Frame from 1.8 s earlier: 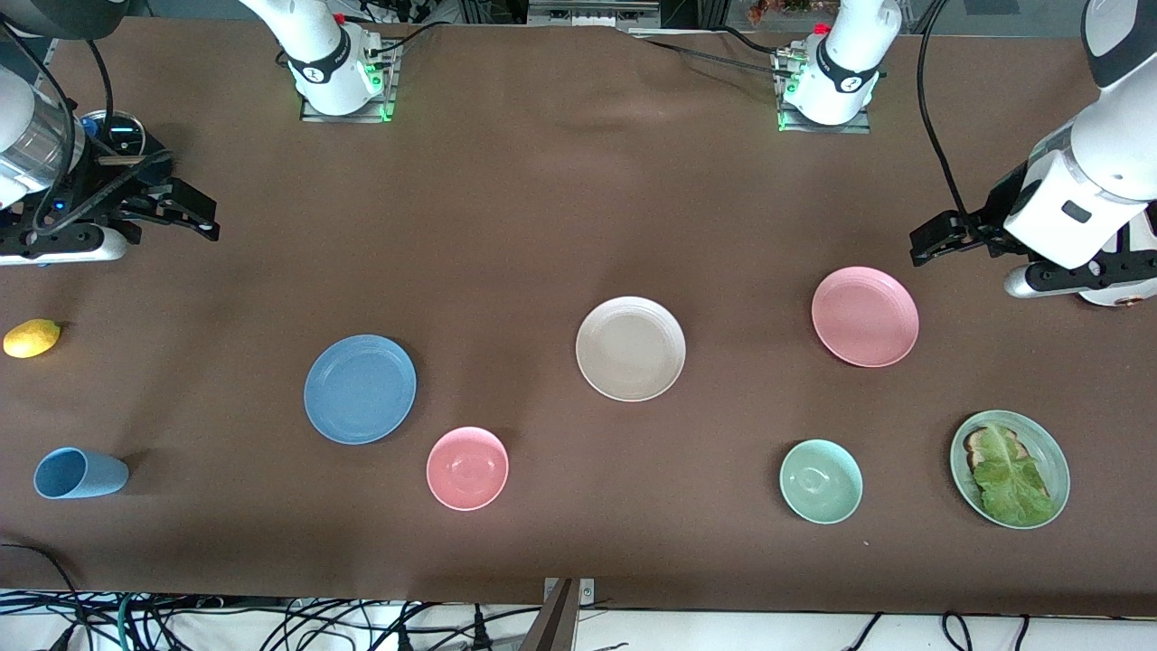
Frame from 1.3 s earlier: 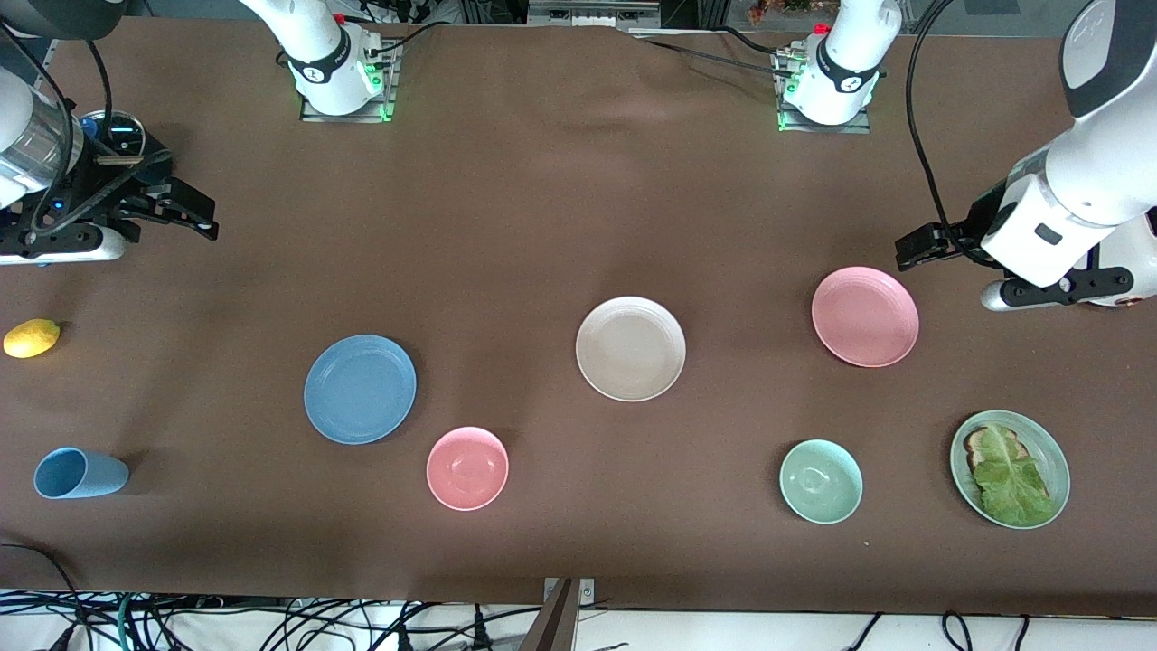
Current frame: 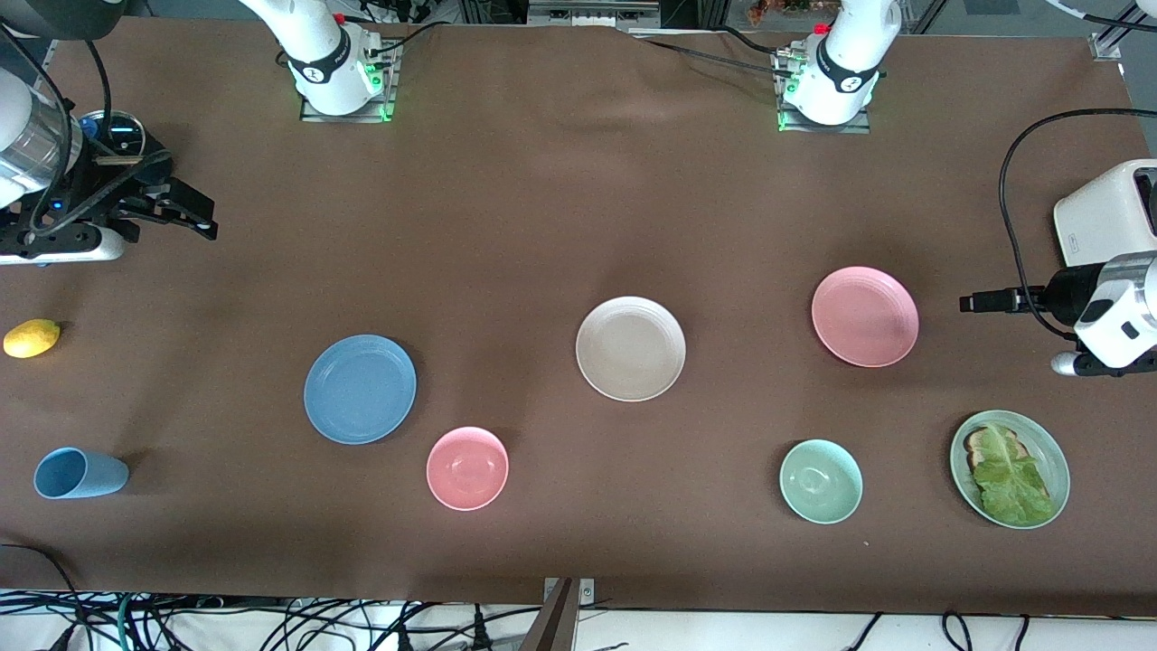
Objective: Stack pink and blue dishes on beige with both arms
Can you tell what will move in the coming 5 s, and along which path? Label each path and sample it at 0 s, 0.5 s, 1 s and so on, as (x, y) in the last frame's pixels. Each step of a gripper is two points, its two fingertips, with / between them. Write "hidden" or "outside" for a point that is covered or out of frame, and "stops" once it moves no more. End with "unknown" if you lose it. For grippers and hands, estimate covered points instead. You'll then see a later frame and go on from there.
pink plate: (864, 316) (864, 316) (864, 316) (864, 316) (864, 316) (864, 316) (860, 316) (858, 322) (841, 322) (782, 320) (730, 318)
robot's left gripper: (963, 303)/(1012, 301) (954, 331)/(998, 332) (927, 328)/(963, 330) (915, 322)/(951, 325) (896, 320)/(930, 322) (887, 323)/(915, 326) (892, 325)/(904, 327) (899, 324)/(901, 324) (889, 322)/(891, 322) (821, 315)/(824, 315) (776, 307)/(778, 306)

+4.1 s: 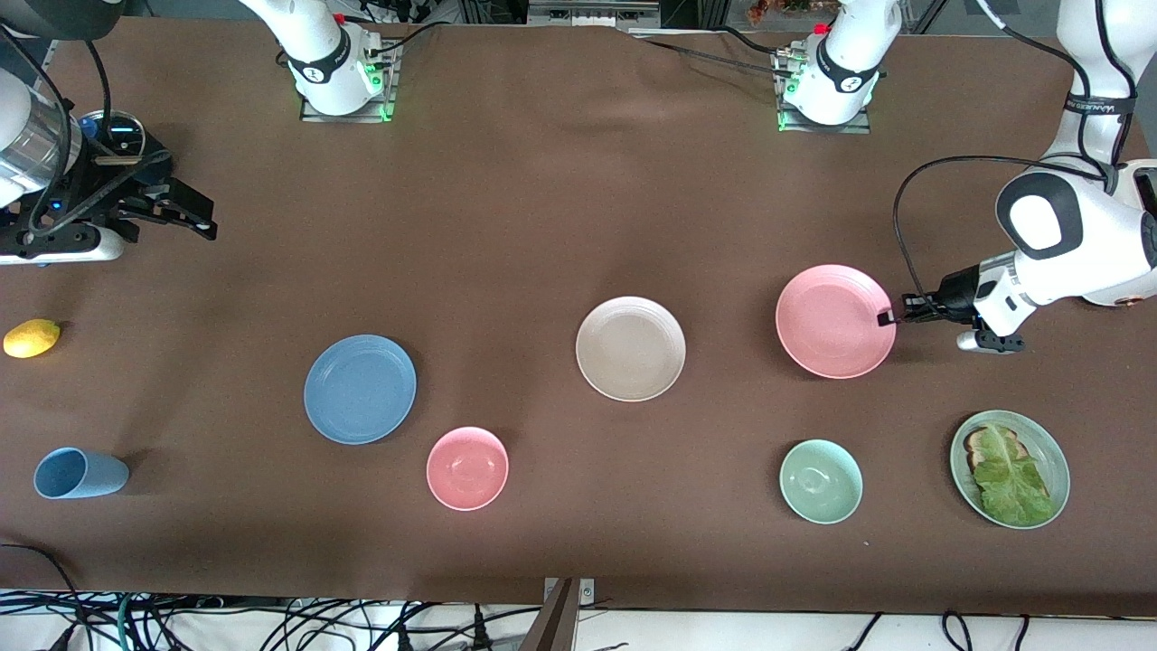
pink plate: (835, 322) (767, 319) (721, 318) (687, 320) (663, 323) (650, 329) (638, 339) (631, 349) stops
robot's left gripper: (880, 321)/(882, 322) (808, 313)/(810, 313) (771, 307)/(774, 306) (720, 298)/(723, 297) (708, 304)/(711, 303) (689, 305)/(692, 304) (681, 318)/(690, 314) (684, 331)/(713, 320) (749, 340)/(790, 335) (812, 353)/(857, 355) (866, 354)/(915, 359)
robot's right gripper: (139, 236)/(211, 233) (139, 236)/(210, 233) (137, 235)/(208, 233) (128, 235)/(198, 235) (127, 236)/(197, 235) (126, 236)/(197, 235) (126, 236)/(197, 235) (126, 236)/(197, 235) (126, 237)/(197, 236) (123, 244)/(194, 243) (136, 259)/(204, 259)

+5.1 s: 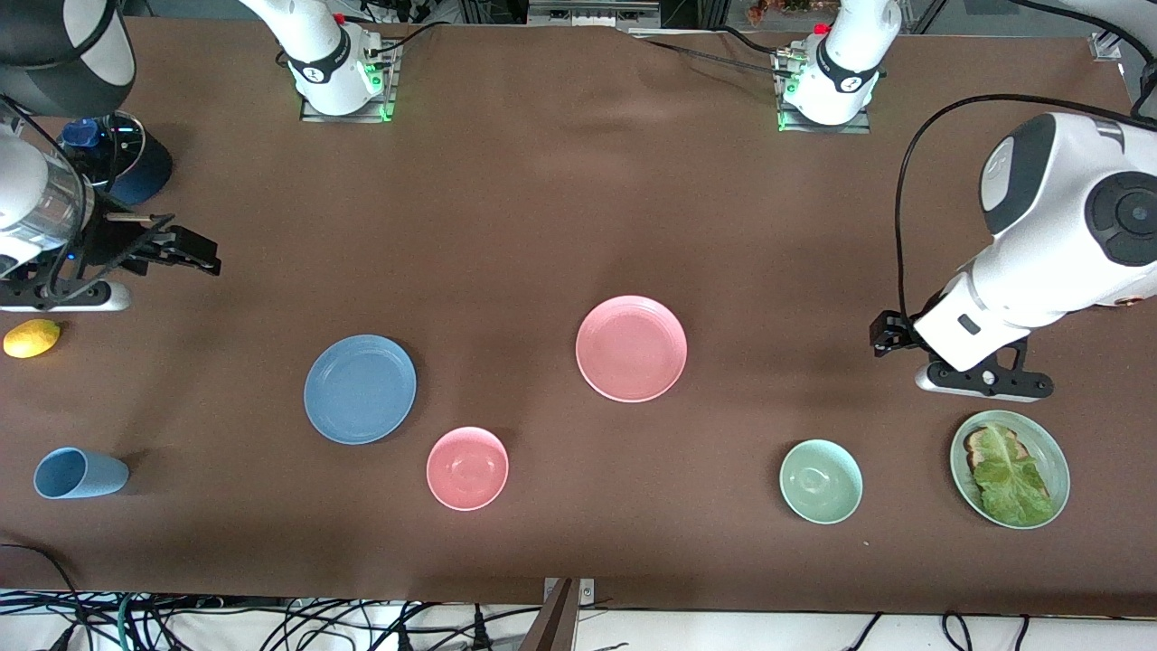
blue plate: (360, 389) (360, 389) (360, 389) (360, 389) (360, 389) (360, 389) (358, 389) (387, 381) (487, 359) (586, 336) (626, 332)
robot's left gripper: (881, 347)/(931, 353) (928, 313)/(999, 322) (934, 279)/(1005, 285) (929, 252)/(1002, 258) (927, 254)/(998, 259) stops
robot's right gripper: (149, 268)/(215, 268) (216, 317)/(275, 315) (248, 357)/(301, 354) (264, 389)/(315, 384) (283, 399)/(323, 395) (299, 397)/(313, 395) (305, 395)/(308, 395) (299, 385)/(302, 385) (403, 355)/(405, 354) (533, 335)/(536, 335) (568, 326)/(570, 326)

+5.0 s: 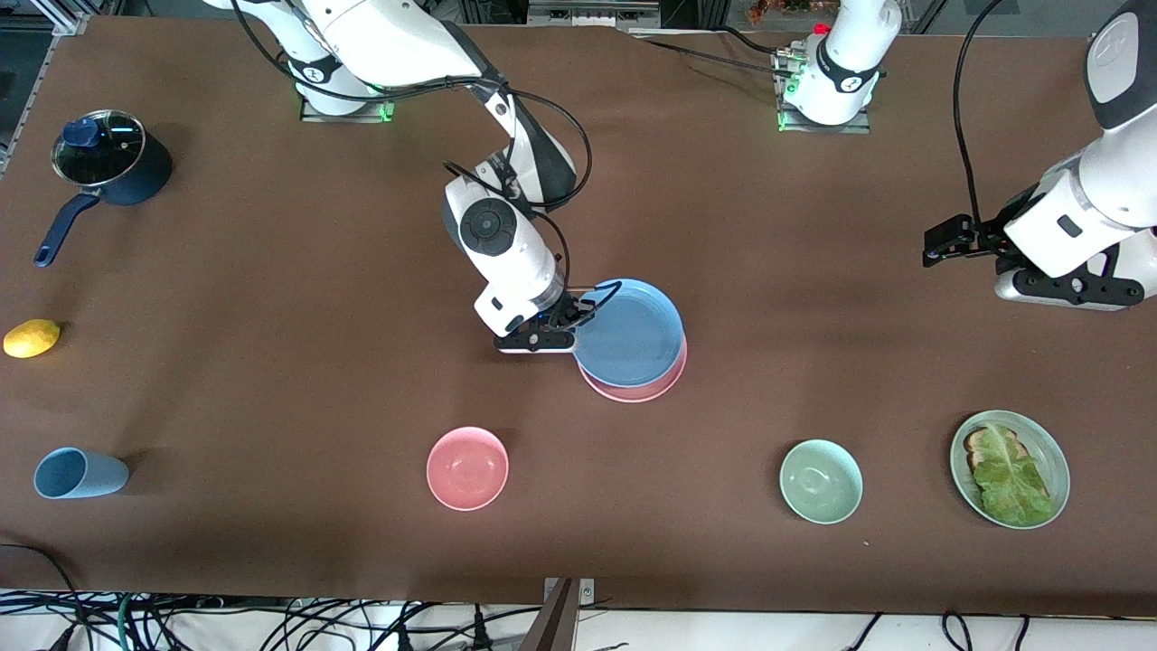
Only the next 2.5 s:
robot's right gripper: (568, 327)/(571, 327) (577, 335)/(579, 335) (549, 346)/(577, 347) (423, 343)/(477, 343) (229, 291)/(290, 285) (169, 228)/(237, 220)

